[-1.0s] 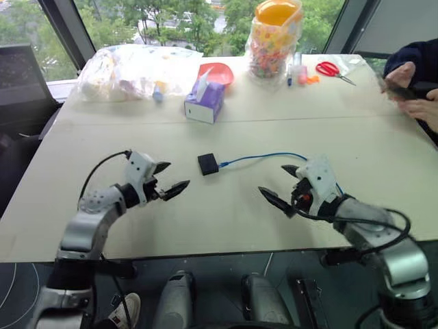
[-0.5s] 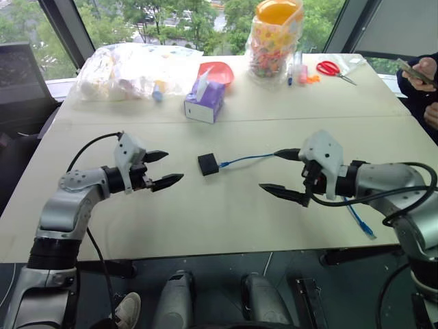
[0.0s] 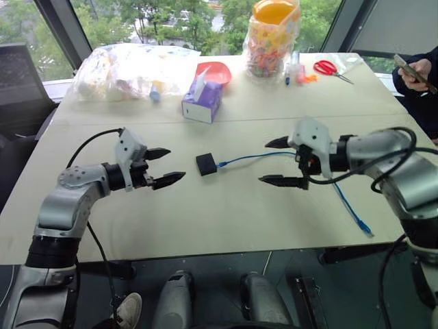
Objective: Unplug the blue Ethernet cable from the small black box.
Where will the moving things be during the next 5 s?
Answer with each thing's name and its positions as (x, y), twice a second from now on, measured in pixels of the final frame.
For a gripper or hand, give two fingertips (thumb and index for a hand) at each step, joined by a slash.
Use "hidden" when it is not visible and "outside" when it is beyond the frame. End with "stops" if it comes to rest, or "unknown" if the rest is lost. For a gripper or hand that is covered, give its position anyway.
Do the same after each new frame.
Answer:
small black box: (207, 164) (207, 164) (206, 163) (208, 159) (219, 147) (212, 147) (210, 150) (204, 157) (201, 161) stops
blue Ethernet cable: (308, 165) (308, 165) (307, 166) (307, 165) (312, 161) (308, 166) (307, 168) (302, 172) (299, 175) stops
smartphone: (415, 74) (406, 80) (404, 77) (401, 72) (402, 73) (402, 76) (403, 77) stops
left gripper: (171, 151)/(186, 173) (173, 157)/(189, 179) (173, 158)/(190, 181) (175, 154)/(192, 175) (182, 147)/(198, 165) (201, 142)/(211, 156) (206, 141)/(211, 148) (202, 147)/(205, 154) (198, 151)/(199, 160) stops
right gripper: (265, 145)/(258, 179) (235, 148)/(232, 174) (220, 159)/(219, 176) (219, 161)/(218, 166) (230, 148)/(230, 153) (225, 146)/(227, 154) (223, 148)/(225, 156) (224, 141)/(224, 174) (220, 151)/(215, 176) (218, 159)/(215, 171) (220, 164)/(217, 171)
human hand on the left: (409, 66)/(399, 71) (400, 70)/(392, 76) (399, 67)/(390, 74) (398, 63)/(389, 70) (398, 64)/(389, 70) (399, 67)/(390, 74) stops

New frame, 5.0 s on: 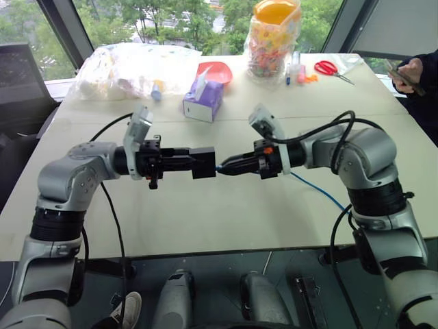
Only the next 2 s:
small black box: (203, 162) (197, 162) (204, 162) (219, 157) (225, 156)
blue Ethernet cable: (300, 178) (311, 170) (317, 163) stops
left gripper: (200, 152)/(201, 162) (194, 153)/(196, 162) (201, 154)/(203, 162) (218, 151)/(223, 159) (217, 148)/(229, 163)
right gripper: (220, 164)/(217, 171) (233, 151)/(232, 155) (245, 138)/(243, 141) (274, 138)/(258, 145) (289, 143)/(265, 153)

